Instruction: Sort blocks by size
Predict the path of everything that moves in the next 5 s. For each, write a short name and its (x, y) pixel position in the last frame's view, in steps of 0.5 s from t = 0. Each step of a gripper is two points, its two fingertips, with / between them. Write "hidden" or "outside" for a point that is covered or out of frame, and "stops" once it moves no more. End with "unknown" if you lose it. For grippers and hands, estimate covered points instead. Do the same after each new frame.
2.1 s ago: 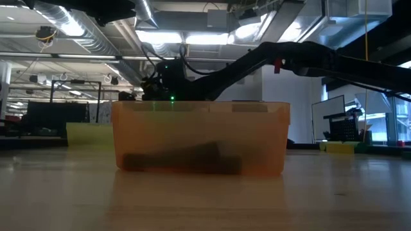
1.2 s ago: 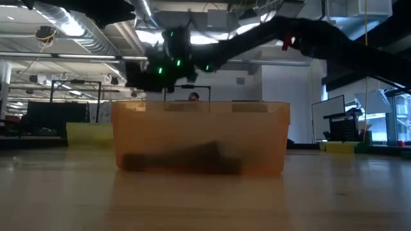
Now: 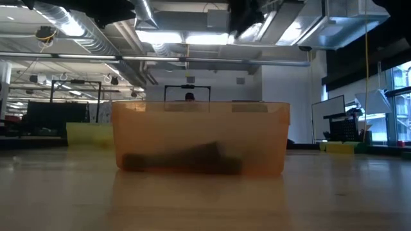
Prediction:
pale yellow block: (330, 146) (330, 146) (330, 146) (330, 146) (330, 146) (330, 146) (329, 146) (319, 146) (302, 146) stops
robot's right gripper: (233, 35)/(239, 39) (265, 69)/(270, 66) (305, 103)/(309, 97) (322, 127)/(328, 120) (315, 135)/(325, 130) (319, 144)/(328, 138) (317, 146)/(327, 141) (306, 148)/(316, 144) (298, 134)/(305, 130) (305, 148)/(309, 144) (307, 151)/(309, 148)

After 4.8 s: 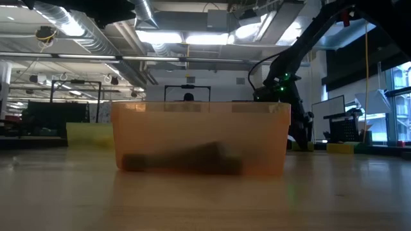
pale yellow block: (302, 146) (302, 146) (269, 119) (227, 95) (188, 80) (165, 81) (155, 74) (143, 72) (127, 89) hidden (110, 132)
robot's right gripper: (306, 151)/(309, 147) (307, 149)/(309, 146) (280, 122)/(282, 120) (219, 99)/(223, 100) (183, 81)/(187, 83) (159, 86)/(165, 90) (150, 79)/(156, 84) (137, 72)/(144, 76) (124, 89)/(131, 93) (126, 102)/(134, 106) (124, 111)/(132, 114)

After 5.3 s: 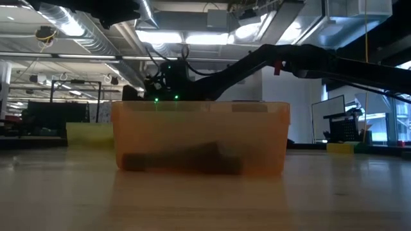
pale yellow block: (107, 135) (96, 140) stops
robot's right gripper: (120, 107)/(127, 111) (138, 73)/(144, 76) (186, 45)/(191, 48) (234, 54)/(238, 54) (256, 59)/(259, 58) (311, 78)/(315, 74) (335, 111)/(338, 106) (344, 127)/(351, 117) (349, 131)/(354, 124) (347, 134)/(351, 130) (348, 139)/(352, 135)

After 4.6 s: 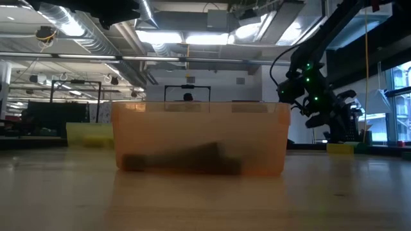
green block: (356, 148) (356, 148) (358, 148) (360, 148) (365, 148) (372, 148) (371, 148) stops
dark blue block: (376, 150) (376, 150) (376, 150) (376, 150) (374, 151) (369, 151) (368, 151) (368, 151) (368, 151) (367, 151) (358, 151)
robot's right gripper: (346, 134)/(350, 130) (348, 139)/(352, 135) (350, 142)/(354, 138) (351, 145)/(354, 141) (359, 146)/(362, 141) (364, 142)/(367, 139) (366, 134)/(367, 129) (379, 142)/(382, 132) (362, 134)/(370, 126) (372, 154)/(384, 147) (373, 156)/(385, 148)

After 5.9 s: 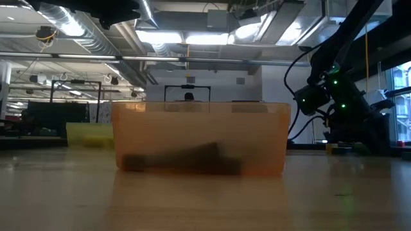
green block: (362, 148) (355, 139) (305, 120) (255, 101) (205, 81) (179, 84) (153, 86) (133, 86) (126, 91) (130, 90) hidden
robot's right gripper: (382, 152)/(390, 146) (372, 141)/(379, 135) (308, 118)/(314, 116) (244, 98)/(250, 100) (205, 88)/(210, 92) (181, 93)/(186, 97) (149, 92)/(155, 96) (127, 92)/(134, 96) (121, 96)/(128, 100) (129, 95)/(136, 98) (125, 108)/(132, 111)

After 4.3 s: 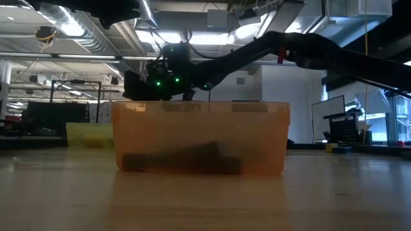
green block: (130, 90) hidden hidden hidden hidden (105, 139) stops
robot's right gripper: (127, 93)/(134, 97) (126, 102)/(133, 105) (126, 111)/(133, 115) (127, 112)/(134, 115) (125, 111)/(136, 116) (130, 78)/(140, 84) (171, 40)/(180, 45) (215, 29)/(223, 36) (238, 13)/(243, 23) outside/(255, 0) (322, 44)/(313, 52)

